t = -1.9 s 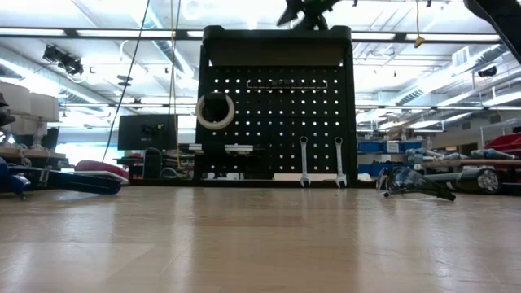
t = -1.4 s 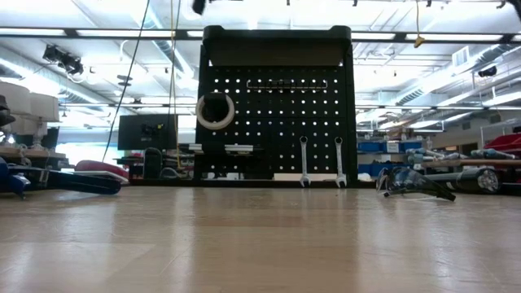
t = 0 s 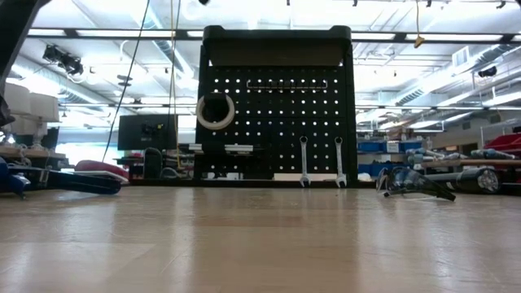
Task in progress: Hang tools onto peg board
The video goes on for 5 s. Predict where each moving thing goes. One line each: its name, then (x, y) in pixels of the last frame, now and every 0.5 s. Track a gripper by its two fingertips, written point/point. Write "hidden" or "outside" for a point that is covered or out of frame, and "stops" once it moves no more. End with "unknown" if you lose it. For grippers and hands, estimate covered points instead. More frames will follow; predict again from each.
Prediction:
robot's right gripper: outside outside outside (278, 8)/(285, 12) (276, 37)/(284, 41) (281, 42)/(287, 48) (283, 44)/(290, 50) (281, 41)/(286, 48) (282, 42)/(287, 49) (285, 33)/(290, 38) (284, 41)/(289, 47)

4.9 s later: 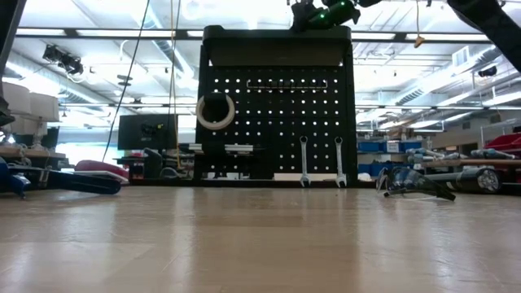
robot's right gripper: (281, 38)/(286, 44) (288, 46)/(293, 52) (290, 49)/(293, 51) (288, 45)/(290, 48) (286, 45)/(290, 50) (286, 42)/(286, 42) (284, 21)/(287, 26) (279, 34)/(282, 39) (276, 37)/(278, 42) (276, 31)/(276, 31) outside

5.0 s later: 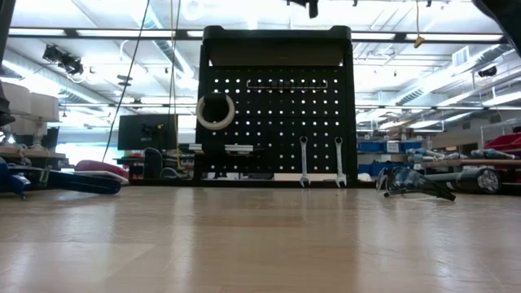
robot's left gripper: outside outside outside outside outside outside outside outside outside (219, 10)/(228, 5) (223, 25)/(230, 22)
robot's right gripper: outside outside (271, 24)/(274, 27) (275, 29)/(278, 31) (257, 7)/(259, 11) (268, 20)/(270, 22) (258, 26)/(260, 28) (242, 11)/(242, 14) outside outside outside

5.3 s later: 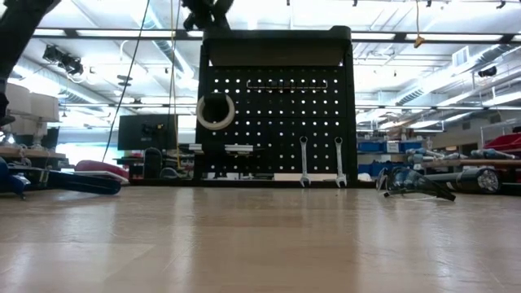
clear safety glasses: hidden hidden hidden hidden hidden (230, 2) (221, 24) (201, 100) (195, 147) (199, 163) (206, 171)
robot's left gripper: (223, 36)/(231, 34) (221, 46)/(228, 43) (228, 43)/(229, 42) (232, 36)/(232, 35) outside outside outside (204, 88)/(204, 88) (186, 142)/(186, 141) (184, 184)/(189, 182) (183, 181)/(202, 172)

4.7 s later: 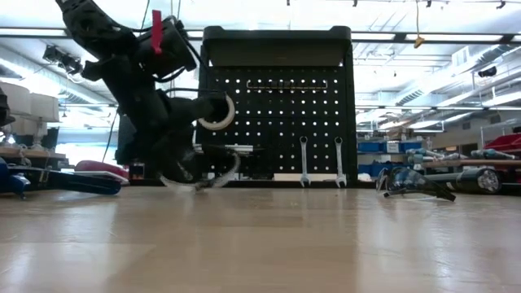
clear safety glasses: (200, 169) (210, 173) (209, 173) (208, 173) (208, 173) (214, 173) (219, 172) (218, 172) (216, 172) (216, 173) (210, 172)
robot's left gripper: (185, 181)/(198, 175) (186, 181)/(203, 170) (187, 125)/(197, 113) (210, 121)/(203, 121) (211, 154)/(200, 164) (225, 153)/(220, 160) (225, 150)/(225, 150) (209, 133)/(209, 133) (218, 120)/(224, 113) (204, 155)/(217, 145) (206, 160)/(207, 160)

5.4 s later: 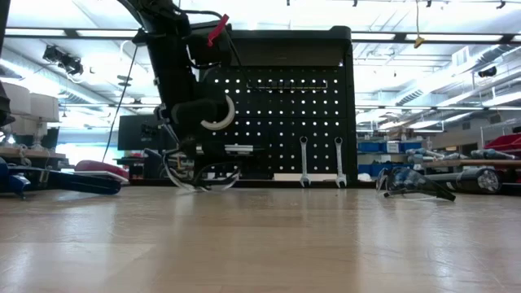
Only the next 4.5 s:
clear safety glasses: (202, 170) (179, 174) (169, 177) stops
robot's left gripper: (193, 156)/(193, 157) (182, 156)/(182, 157) (190, 166)/(195, 170) (186, 132)/(197, 136) (162, 135)/(171, 135) (162, 148)/(169, 147) (169, 155)/(169, 155) (161, 159)/(161, 159) (162, 167)/(162, 167) (167, 164)/(167, 164)
robot's right gripper: outside outside outside outside outside (242, 42)/(242, 43) (234, 81)/(234, 81) (184, 124)/(184, 125) (182, 155)/(182, 155) (190, 127)/(191, 127)

